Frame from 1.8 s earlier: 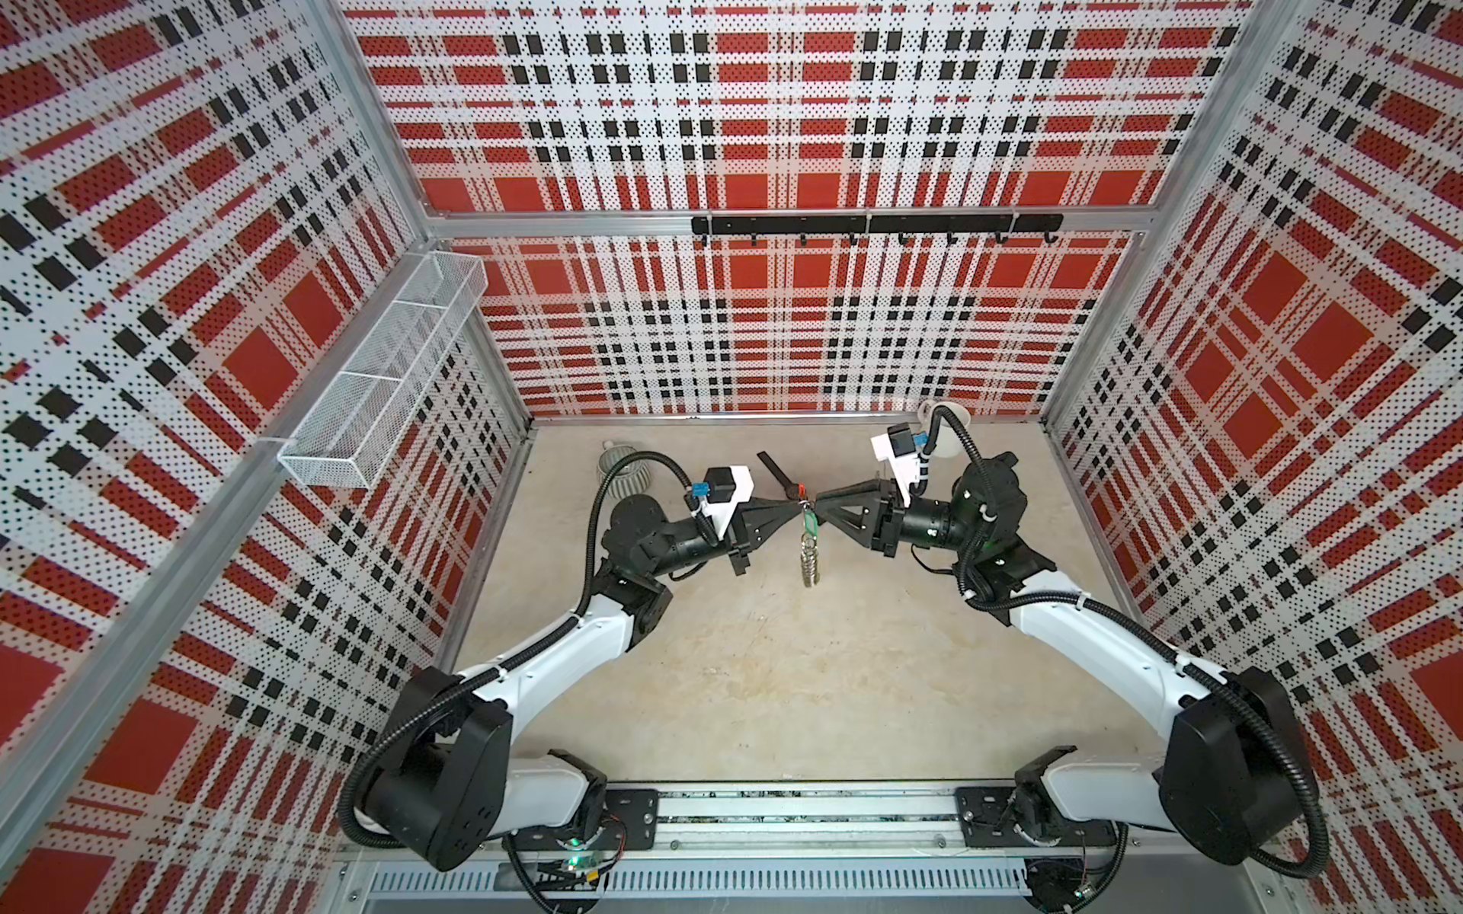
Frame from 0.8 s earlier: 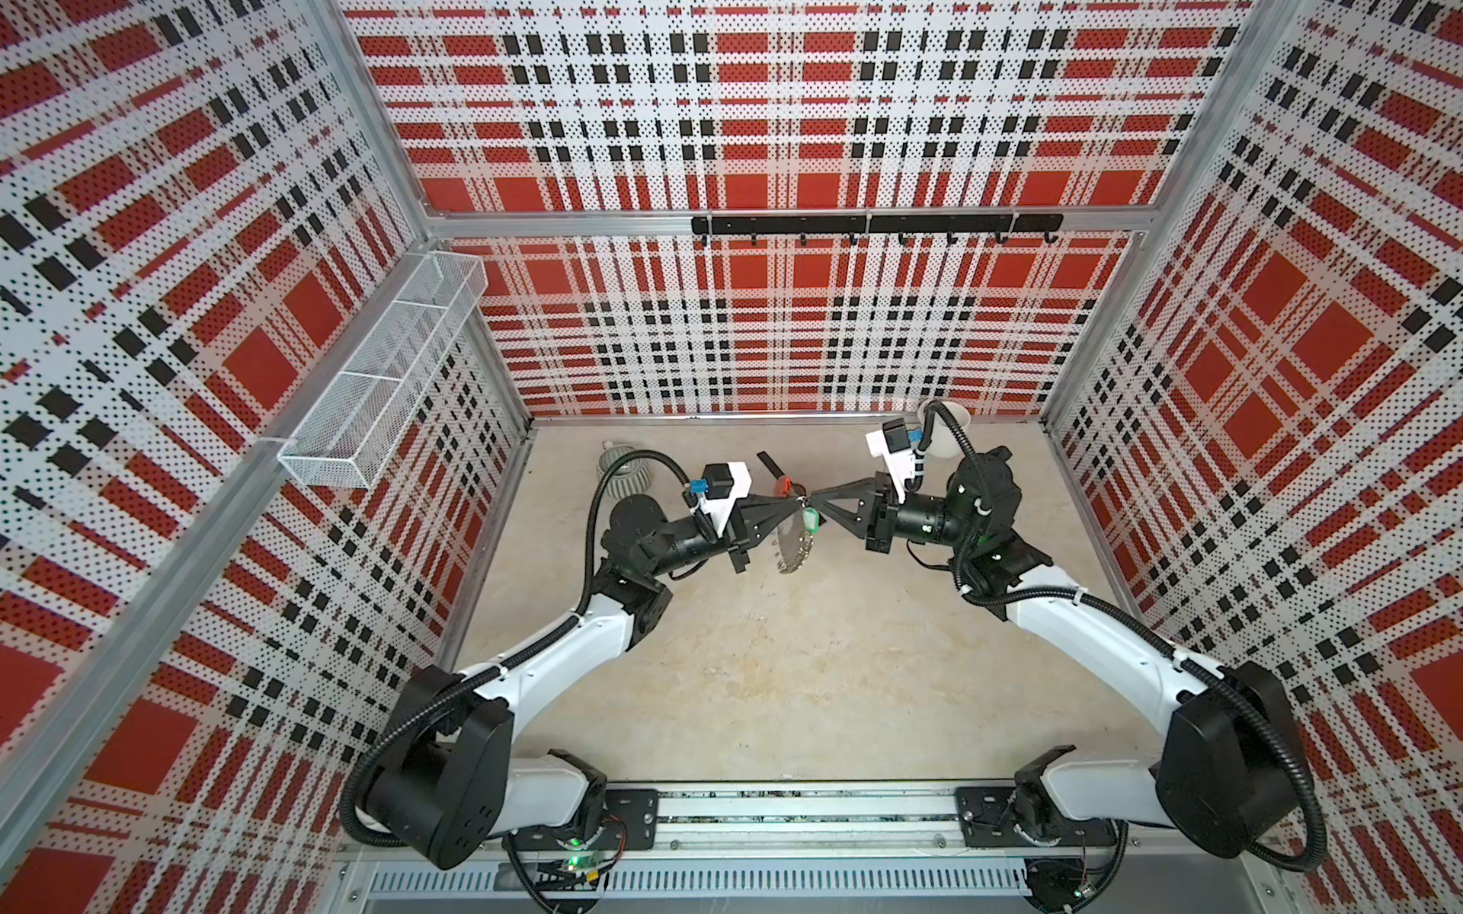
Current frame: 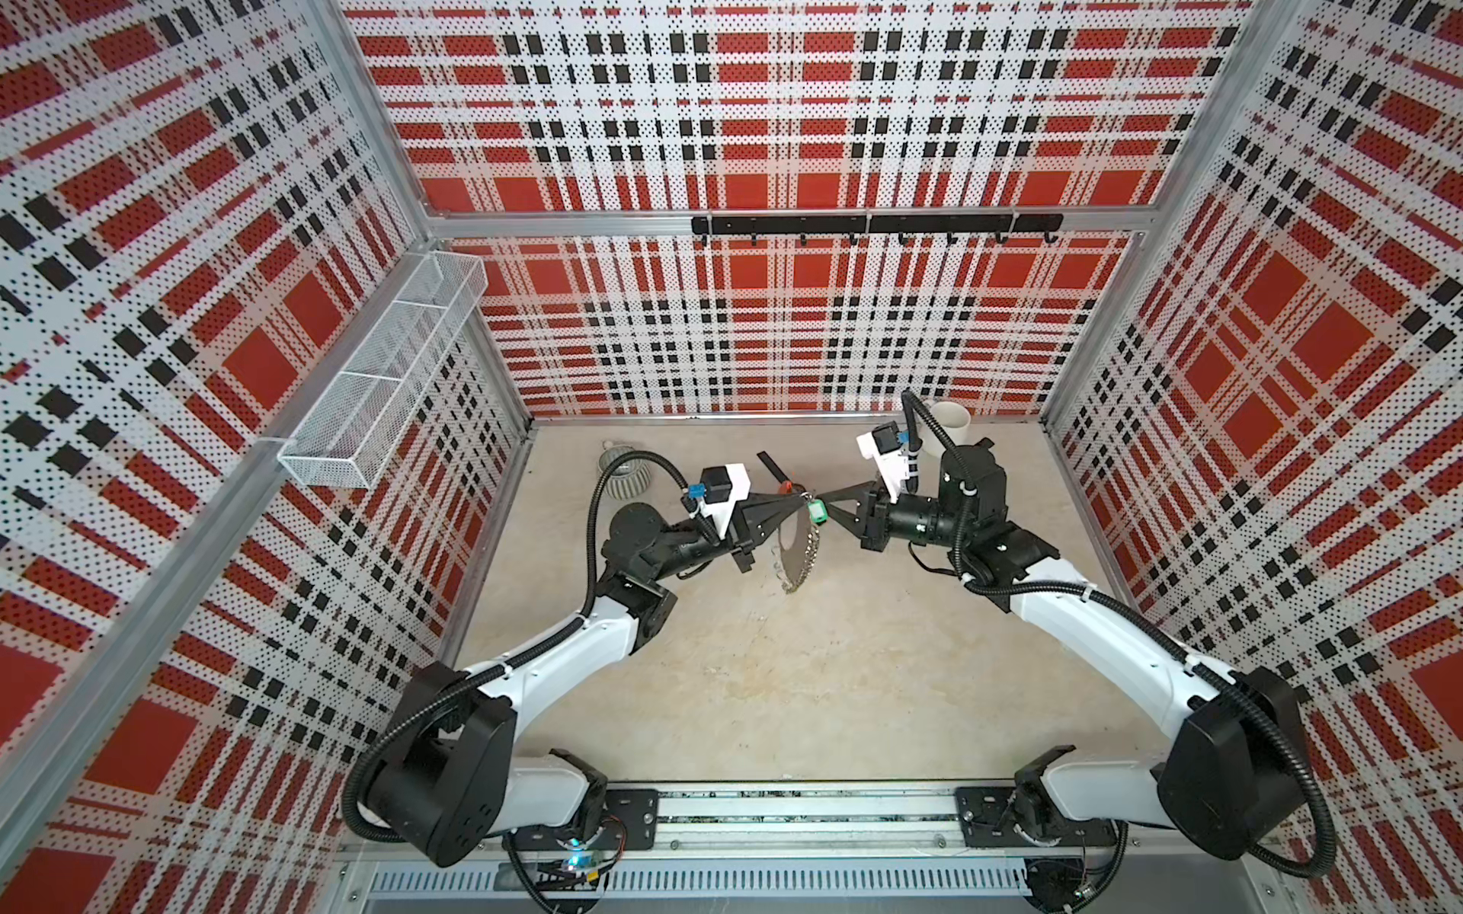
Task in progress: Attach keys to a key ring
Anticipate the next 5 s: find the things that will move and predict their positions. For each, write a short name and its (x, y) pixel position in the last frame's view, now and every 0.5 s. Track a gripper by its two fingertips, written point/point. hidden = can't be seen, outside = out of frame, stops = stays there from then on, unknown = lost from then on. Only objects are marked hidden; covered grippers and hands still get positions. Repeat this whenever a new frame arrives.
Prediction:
robot's right gripper: (816, 503)/(816, 502) (825, 507)/(833, 493) (823, 509)/(830, 491) (817, 508)/(819, 501) (822, 506)/(822, 505) (824, 510)/(824, 509) (827, 510)/(843, 490) (823, 499)/(830, 486) (810, 496)/(812, 490) stops

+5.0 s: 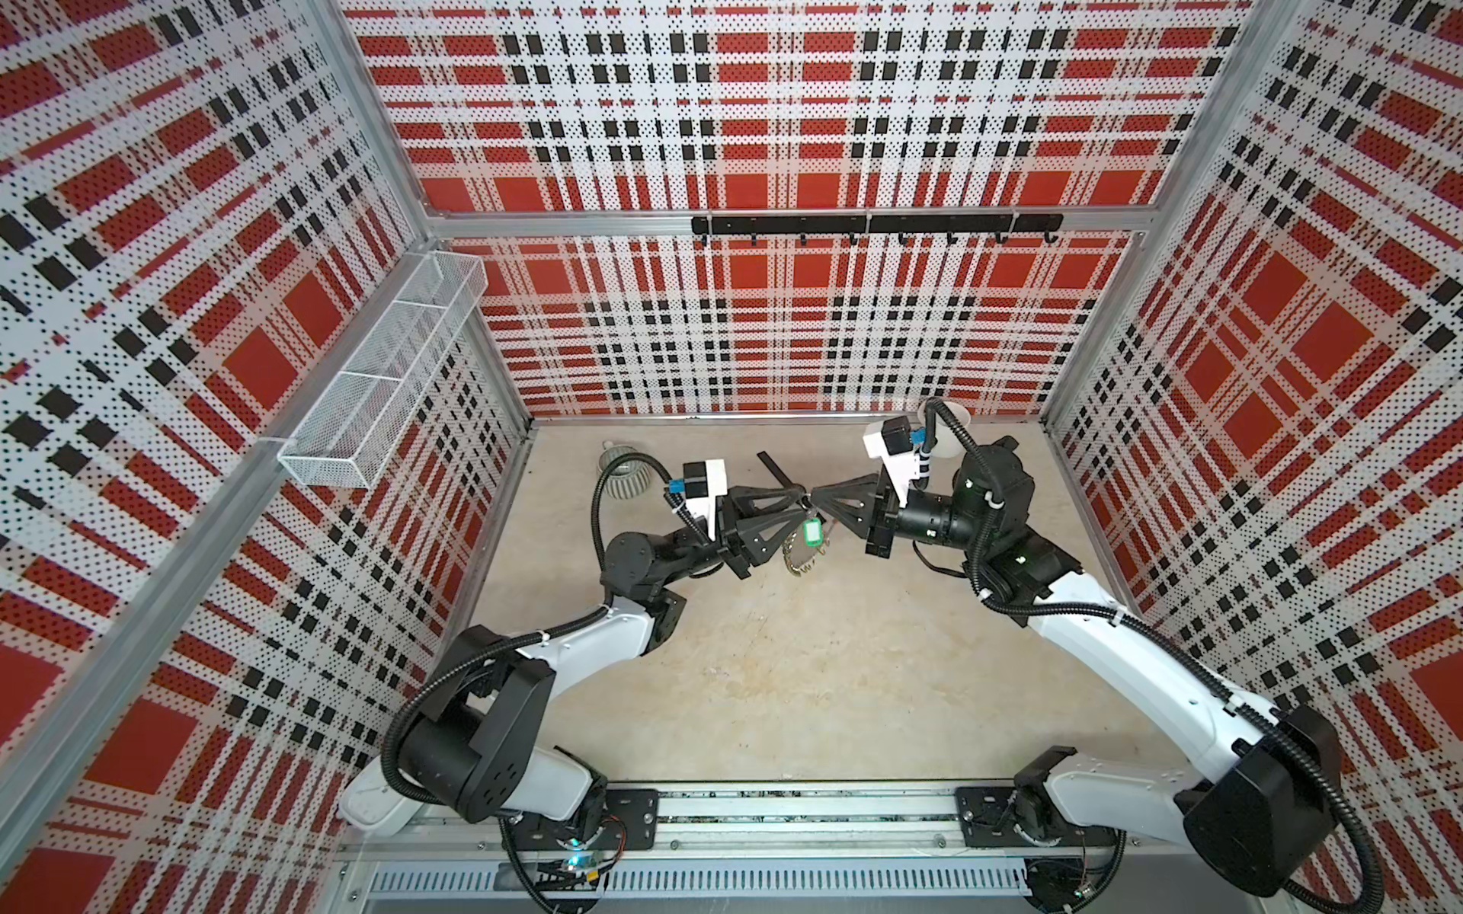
large metal key ring with red handle: (802, 535) (807, 535) (805, 542) (809, 564) (797, 577) (794, 579) (809, 586) (825, 593) stops
key with green tag: (814, 530) (817, 530) (820, 534) (822, 548) hidden (814, 568) (814, 585) (814, 602) stops
robot's left gripper: (796, 492)/(802, 512) (796, 500)/(803, 519) (810, 507)/(811, 508) (815, 513)/(815, 514) (791, 544)/(792, 545) (788, 532)/(789, 533) (848, 514)/(849, 515) (819, 565)/(821, 567) (777, 572)/(809, 600) (721, 534)/(774, 553) (645, 519)/(704, 522)
robot's right gripper: (812, 497)/(812, 496) (812, 503)/(813, 502) (812, 506)/(812, 505) (830, 517)/(844, 498) (870, 522)/(895, 513) (889, 529)/(918, 524) (904, 520)/(935, 524) (919, 533)/(949, 541) (890, 513)/(930, 526) (964, 538)/(1022, 545) (957, 526)/(1015, 530)

